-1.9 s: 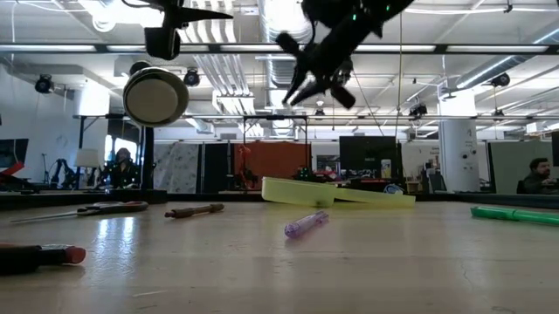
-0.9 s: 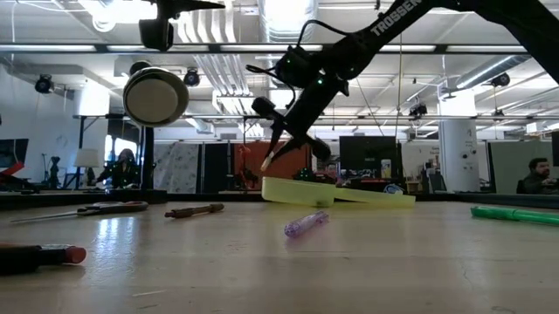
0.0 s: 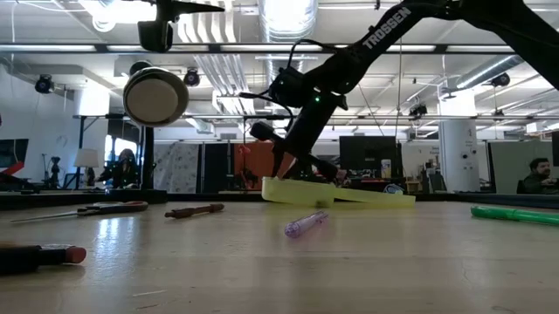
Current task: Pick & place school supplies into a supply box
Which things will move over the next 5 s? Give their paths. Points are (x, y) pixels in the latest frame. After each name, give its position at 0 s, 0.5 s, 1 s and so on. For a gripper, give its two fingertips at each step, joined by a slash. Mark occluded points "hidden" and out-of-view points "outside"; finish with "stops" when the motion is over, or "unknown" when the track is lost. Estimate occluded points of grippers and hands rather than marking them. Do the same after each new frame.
translucent yellow-green supply box: (337, 193) (330, 191) (315, 194) stops
robot's left gripper: (224, 7)/outside (223, 7)/outside (223, 8)/outside (223, 8)/outside (223, 8)/outside (219, 17)/outside (203, 33)/(207, 16) (187, 51)/(191, 36) (169, 66)/(173, 52) (176, 55)/(180, 40) (183, 48)/(186, 33)
robot's right gripper: (271, 183)/(275, 185) (261, 176)/(275, 185) (232, 135)/(243, 148) (212, 92)/(221, 105) (206, 87)/(214, 100) (232, 89)/(243, 100) (319, 60)/(328, 72) (392, 50)/(402, 66) (441, 25)/(444, 47) (519, 3)/(514, 31) (552, 0)/(557, 28)

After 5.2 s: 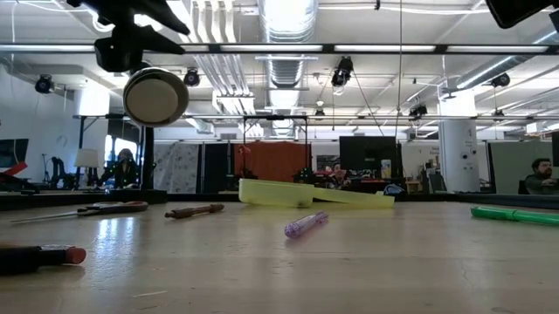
dark pen: hidden hidden hidden hidden hidden hidden hidden hidden (406, 42) (363, 51) (327, 90)
robot's left gripper: (183, 49)/(188, 34) (184, 51)/(190, 35) (183, 52)/(190, 37) (178, 56)/(184, 40) (178, 55)/(184, 39) (178, 55)/(184, 39) (180, 57)/(186, 42) (180, 57)/(186, 42) (180, 56)/(185, 41) (182, 54)/(186, 39) (185, 57)/(191, 45)
robot's right gripper: outside outside outside outside outside outside outside (550, 111)/(553, 113) (412, 41)/(413, 44) (361, 53)/(361, 55) (319, 87)/(320, 89)

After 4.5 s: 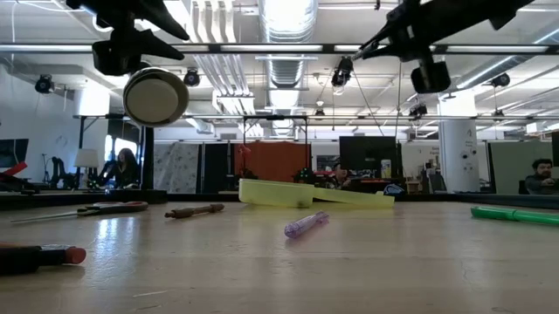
dark pen: (363, 51) (327, 90) (297, 128) (290, 160) (292, 174) (292, 183) (292, 188) (295, 199) hidden hidden hidden
robot's left gripper: (182, 54)/(186, 39) (185, 57)/(191, 45) (188, 56)/(194, 44) (188, 56)/(193, 44) (188, 57)/(194, 46) (188, 59)/(194, 48) (188, 59)/(194, 48) (188, 59)/(194, 48) (188, 58)/(194, 48) (179, 66)/(183, 53) (129, 47)/(122, 29)
robot's right gripper: (361, 53)/(361, 55) (319, 87)/(320, 89) (294, 127)/(295, 128) (290, 162)/(291, 163) (287, 168)/(288, 169) (287, 178)/(288, 179) (288, 181)/(290, 182) (289, 184)/(295, 185) (287, 174)/(294, 176) (295, 109)/(302, 113) (315, 42)/(318, 48)

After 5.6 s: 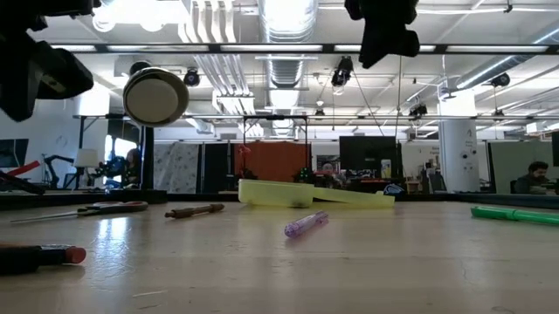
orange pencil with red eraser: (43, 253) (43, 253) (43, 252) (44, 251) (57, 246) (60, 236) (61, 232) (62, 232) (63, 231) (66, 226) (71, 198)
robot's left gripper: (12, 111)/outside outside outside outside outside outside (74, 99)/(74, 99) outside outside outside outside
robot's right gripper: (362, 63)/(365, 67) (374, 70)/(377, 74) (378, 64)/(380, 68) (378, 64)/(380, 68) (378, 64)/(380, 68) (377, 63)/(379, 67) (363, 43)/(365, 48) (363, 36)/(365, 41) stops

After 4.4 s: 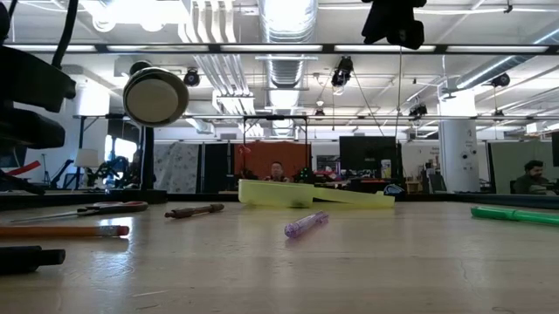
orange pencil with red eraser: (65, 231) (70, 203) (76, 176) hidden hidden hidden hidden hidden hidden hidden hidden
robot's left gripper: outside outside outside (68, 83)/(68, 83) outside outside outside outside outside outside outside
robot's right gripper: (364, 37)/(366, 42) (364, 37)/(366, 42) (363, 36)/(365, 42) outside/(342, 1) outside outside outside outside outside outside outside

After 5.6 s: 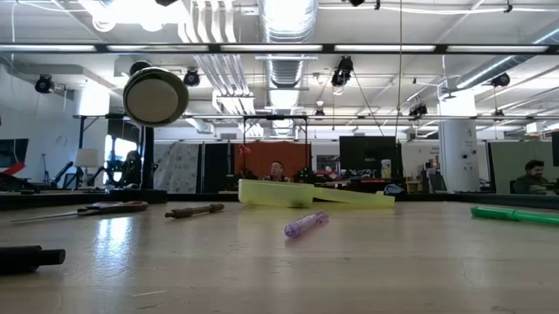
orange pencil with red eraser: hidden (293, 26) (287, 102) (273, 154) (263, 181) (265, 194) (273, 200) (273, 204) (261, 205) (251, 205) (251, 205)
robot's left gripper: outside outside outside outside outside outside outside outside (177, 4)/outside (76, 36)/(59, 23) outside
robot's right gripper: outside (283, 25)/(284, 27) (293, 111)/(294, 112) (266, 153)/(268, 154) (262, 179)/(263, 180) (260, 185)/(264, 187) (256, 173)/(265, 177) (274, 112)/(281, 116) (330, 76)/(335, 81) (382, 76)/(386, 81) (392, 62)/(395, 68)

